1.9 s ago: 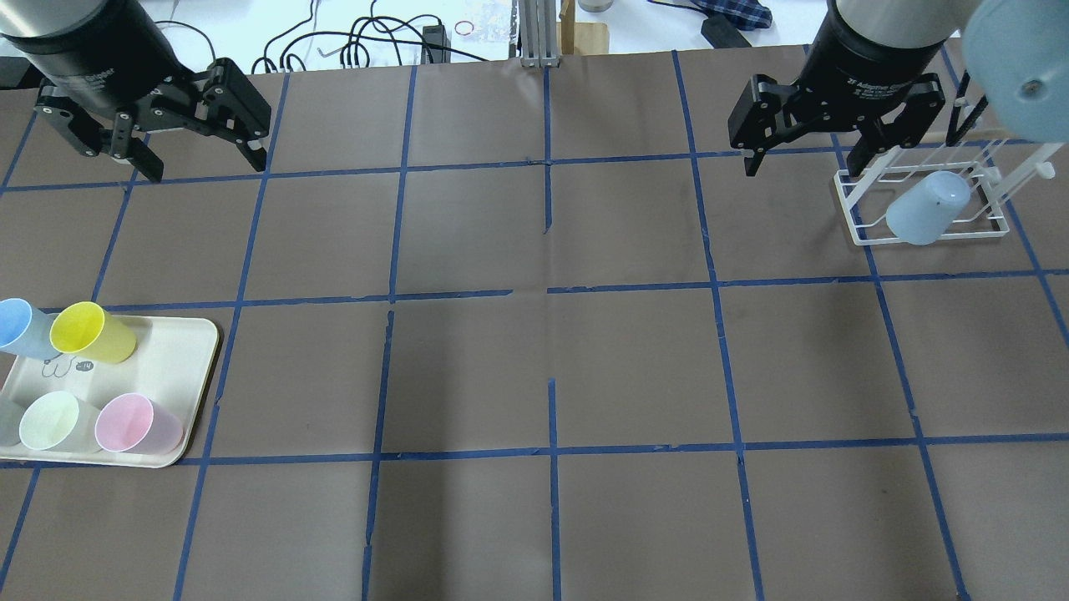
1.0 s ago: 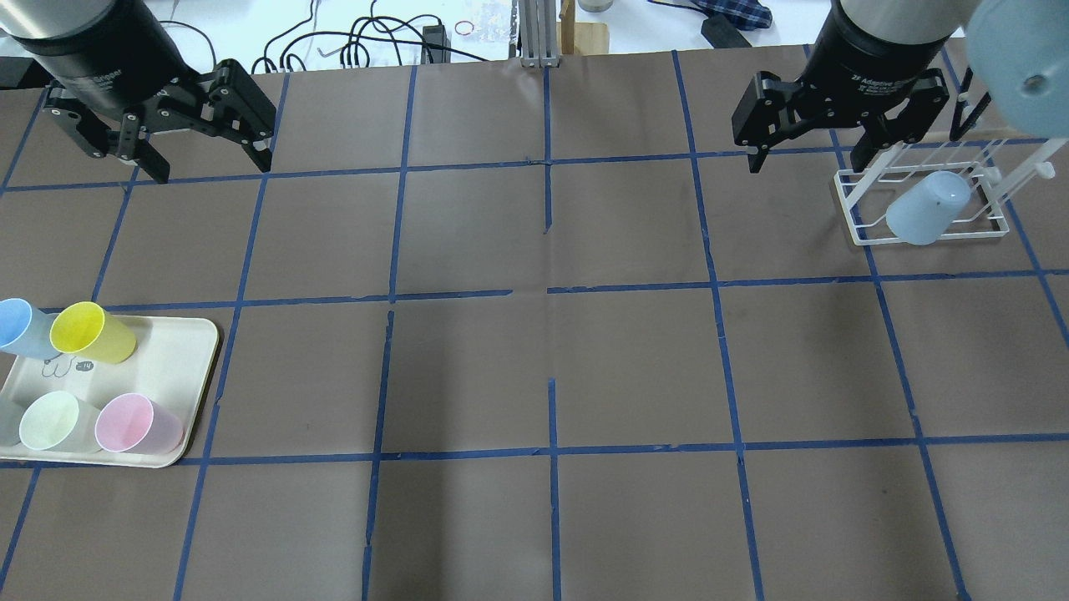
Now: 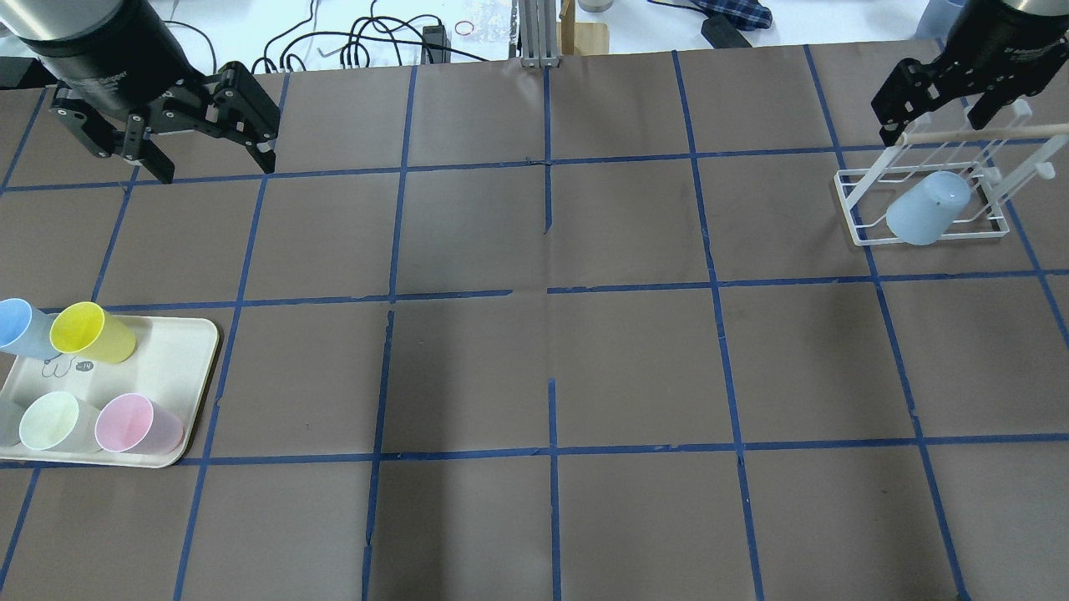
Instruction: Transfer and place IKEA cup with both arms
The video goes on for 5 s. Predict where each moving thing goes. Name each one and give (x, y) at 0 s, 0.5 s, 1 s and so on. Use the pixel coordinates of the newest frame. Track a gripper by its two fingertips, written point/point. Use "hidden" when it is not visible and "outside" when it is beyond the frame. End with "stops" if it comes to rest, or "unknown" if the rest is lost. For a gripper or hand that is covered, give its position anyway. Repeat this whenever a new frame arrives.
light blue cup: (927, 207) (927, 207) (927, 207) (927, 207) (933, 201) (949, 185) (954, 173) (882, 169) (825, 158) (654, 114) (574, 116)
robot's left gripper: (176, 175)/(269, 165) (178, 179)/(271, 169) (179, 179)/(271, 170) (180, 179)/(272, 172) (182, 189)/(273, 180) (183, 190)/(274, 181) (203, 192)/(291, 176) (197, 207)/(275, 170) (255, 202)/(295, 133) (399, 208)/(409, 125) (460, 216)/(463, 134)
robot's right gripper: (907, 137)/(988, 120) (928, 173)/(998, 157) (921, 190)/(985, 175) (911, 200)/(970, 185) (918, 198)/(962, 187) (940, 172)/(988, 160) (960, 158)/(1014, 145) (876, 157)/(919, 157) (760, 123)/(791, 147) (615, 80)/(636, 125) (543, 92)/(566, 142)

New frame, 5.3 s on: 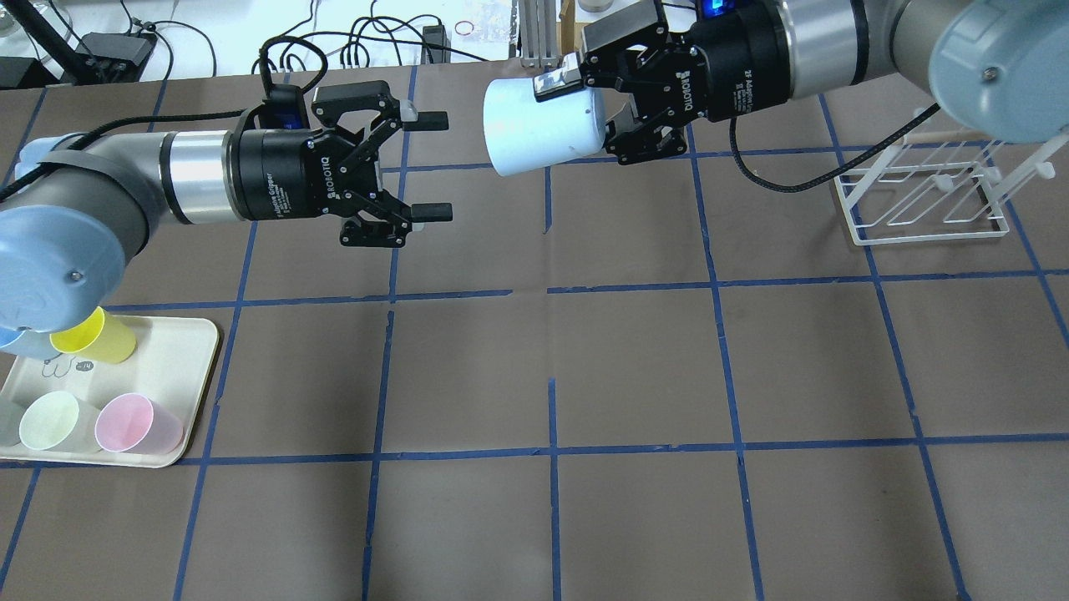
light blue cup: (541, 124) (521, 135) (503, 145) (502, 145) (501, 145) (502, 146) (507, 145) (507, 148) (491, 169) (399, 240) (257, 308)
robot's left gripper: (455, 208)/(452, 125) (475, 217)/(466, 137) (479, 210)/(466, 127) (487, 219)/(474, 139) (502, 209)/(491, 151) (504, 183)/(502, 174) (500, 179)/(499, 174) (497, 178)/(497, 175) (475, 201)/(475, 198) (366, 263)/(367, 261) (224, 314)/(225, 313)
robot's right gripper: (530, 100)/(555, 150) (492, 123)/(522, 171) (490, 122)/(519, 169) (490, 123)/(519, 170) (490, 123)/(519, 171) (490, 124)/(519, 172) (490, 113)/(526, 174) (522, 90)/(568, 161) (600, 87)/(652, 146) (680, 120)/(752, 152) (719, 159)/(804, 169)

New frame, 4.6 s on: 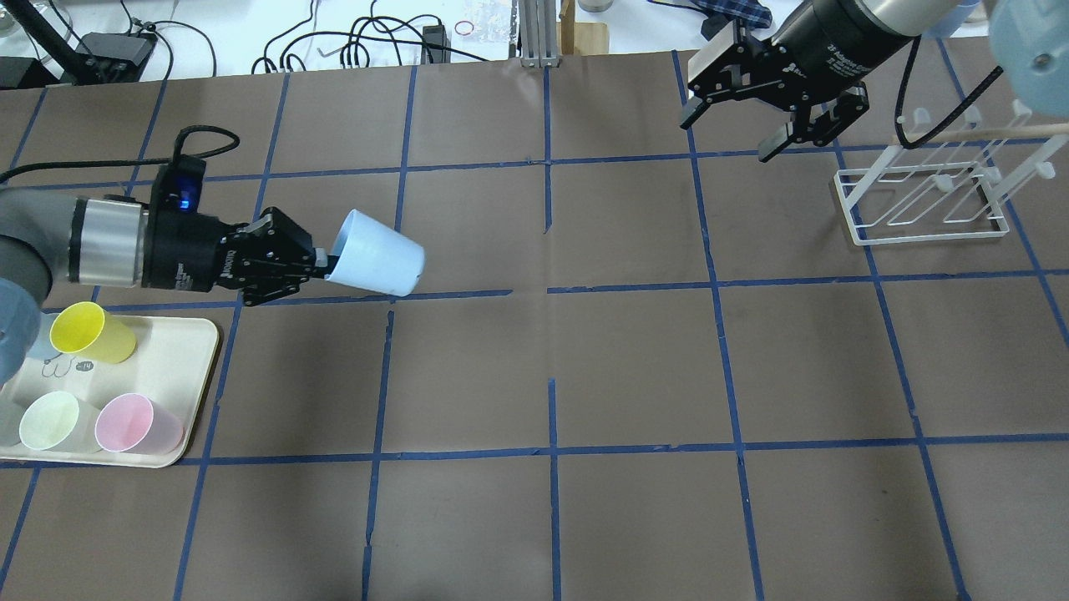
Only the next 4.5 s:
light blue cup: (376, 255) (230, 320) (178, 330) (158, 329) (162, 329) stops
robot's left gripper: (340, 273)/(341, 271) (204, 319)/(206, 319) (138, 325)/(140, 326) (126, 316)/(128, 316) (139, 320)/(140, 320) (139, 323)/(149, 324) (110, 295)/(160, 293) (120, 224)/(192, 221) (175, 201)/(265, 193) (210, 206)/(300, 194)
robot's right gripper: (692, 128)/(766, 154) (724, 162)/(810, 170) (729, 169)/(818, 171) (728, 162)/(816, 164) stops

